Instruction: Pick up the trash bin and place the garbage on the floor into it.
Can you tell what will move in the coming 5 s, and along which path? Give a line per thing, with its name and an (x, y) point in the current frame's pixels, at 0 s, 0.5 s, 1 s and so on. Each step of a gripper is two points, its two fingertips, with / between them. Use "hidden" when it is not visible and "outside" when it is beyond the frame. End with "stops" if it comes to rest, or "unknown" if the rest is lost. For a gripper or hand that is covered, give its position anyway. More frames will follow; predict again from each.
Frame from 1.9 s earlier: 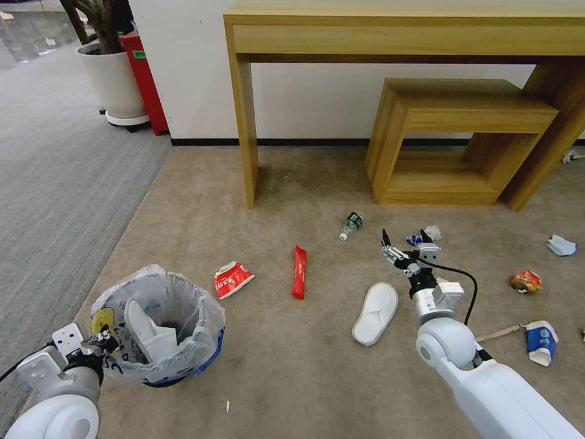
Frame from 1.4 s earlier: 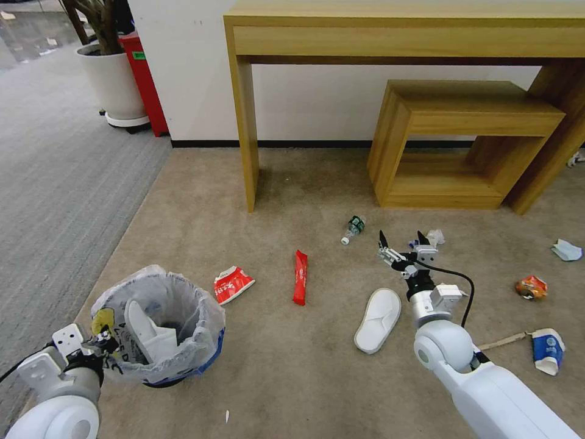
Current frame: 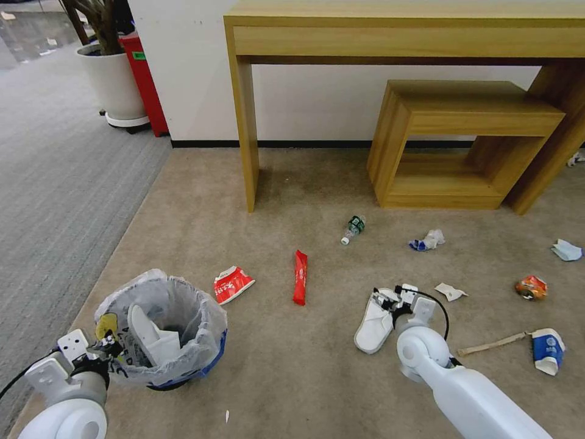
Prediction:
trash bin with plastic liner: (162, 330) (162, 330) (163, 330) (165, 328) (169, 326) (170, 324) (173, 321) (183, 317) (185, 316) stops
white slipper: (378, 321) (378, 321) (378, 321) (378, 321) (378, 321) (380, 304) (381, 281) (337, 195) (270, 200) (199, 230) (154, 255)
robot's left gripper: (110, 334)/(111, 334) (110, 334)/(111, 333) (111, 333)/(112, 332) (116, 330)/(117, 330) (118, 329)/(120, 328) (120, 328)/(121, 327) (122, 324)/(123, 324) (131, 317)/(132, 316) (135, 318)/(137, 317) (135, 315)/(136, 314) (135, 312)/(136, 312)
robot's right gripper: (408, 301)/(377, 290) (411, 315)/(380, 303) (403, 322)/(374, 310) (399, 321)/(373, 311) (390, 316)/(372, 310) (385, 312)/(382, 311) (386, 271)/(386, 271) (346, 178)/(346, 178) (250, 173)/(250, 173) (172, 213)/(172, 213) (158, 247)/(158, 248)

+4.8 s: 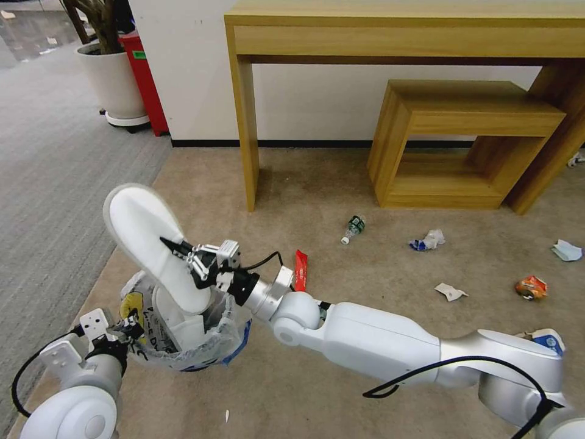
white slipper: (157, 248) (149, 265) (157, 282) (163, 289) (161, 291) (161, 292) (161, 295) (160, 297) stops
robot's right gripper: (164, 240)/(164, 241) (151, 259)/(151, 259) (158, 267)/(156, 270) (172, 250)/(155, 274) (185, 240)/(166, 261) (249, 215)/(224, 222) (330, 208)/(304, 209) (357, 212)/(331, 211) (339, 240)/(311, 240) (324, 278)/(296, 277) (324, 291)/(297, 291)

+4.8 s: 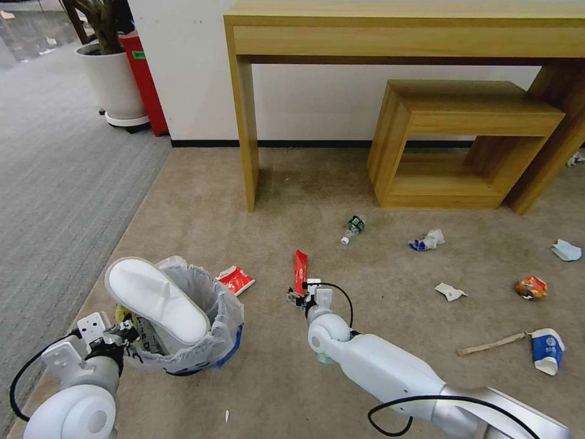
long red wrapper: (300, 277) (300, 277) (300, 277) (300, 277) (299, 276) (301, 275) (294, 256) (277, 228) (255, 203) (210, 207) (171, 219)
robot's right gripper: (319, 289)/(291, 288) (327, 293)/(301, 293) (320, 293)/(298, 294) (314, 293)/(292, 296) (306, 293)/(293, 295) (313, 296)/(303, 297) (313, 296)/(313, 296) (296, 268)/(296, 268) (265, 238)/(265, 239) (223, 251)/(223, 251) (196, 265)/(196, 265)

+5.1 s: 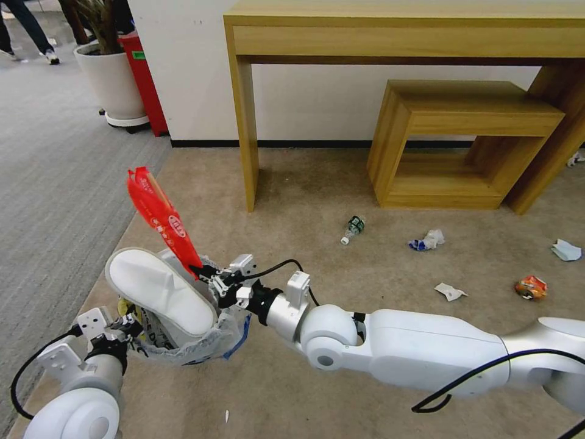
trash bin with plastic liner: (184, 306) (182, 302) (183, 301) (183, 302) (183, 302) (183, 311) (184, 322) (186, 329) stops
white slipper: (161, 290) (158, 288) (160, 288) (162, 292) (168, 293) (170, 304) (171, 316) (173, 323) stops
long red wrapper: (164, 222) (142, 251) (150, 256) (153, 261) (184, 289) (189, 315) (187, 337) (186, 356) (185, 365) stops
robot's left gripper: (133, 309)/(134, 309) (133, 306)/(134, 305) (134, 305)/(135, 305) (134, 305)/(135, 304) (134, 305)/(135, 305) (130, 310)/(132, 309) (130, 323)/(132, 322) (131, 326)/(133, 325) stops
robot's right gripper: (193, 268)/(193, 268) (173, 292)/(173, 293) (181, 295)/(181, 295) (184, 299)/(183, 299) (199, 288)/(180, 300) (215, 246)/(174, 263) (320, 185)/(285, 183) (408, 200)/(372, 195) (449, 232)/(411, 226) (461, 246)/(421, 242) (458, 247)/(418, 243)

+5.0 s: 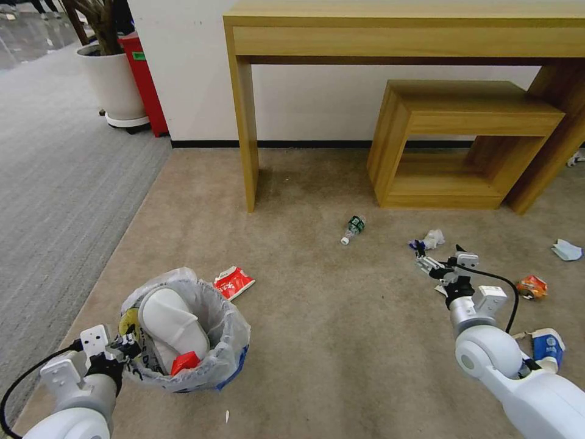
crushed red paper cup: (233, 285) (235, 284) (243, 283) (258, 281) (270, 279) (270, 283) (270, 299) (270, 304) stops
robot's right gripper: (458, 247)/(418, 243) (453, 247)/(414, 243) (451, 247)/(412, 245) (447, 247)/(409, 245) (446, 246)/(408, 244) (447, 245)/(409, 244) (449, 246)/(410, 245) (450, 247)/(411, 246) (453, 247)/(414, 246) (424, 252)/(388, 249) (364, 276)/(333, 271)

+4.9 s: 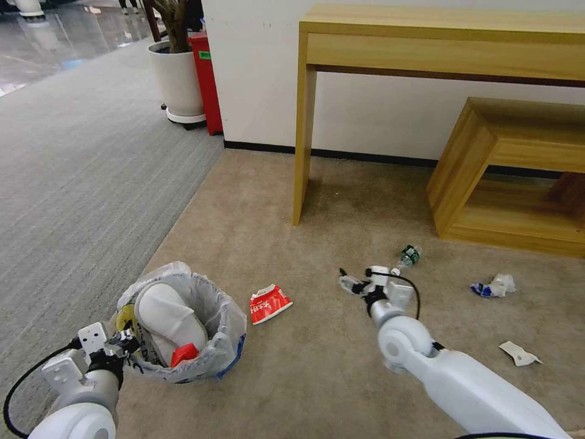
crushed red paper cup: (270, 305) (270, 305) (270, 305) (269, 310) (268, 313) (268, 313) (269, 312) (275, 309) (282, 304) (283, 303) (285, 299)
robot's right gripper: (371, 275)/(339, 270) (350, 274)/(319, 271) (358, 257)/(327, 256) (351, 259)/(320, 258) (301, 290)/(270, 287) (291, 305)/(262, 300) (278, 307)/(249, 303) (294, 303)/(268, 300) (284, 304)/(258, 301) (286, 306)/(264, 305) (275, 307)/(269, 307)

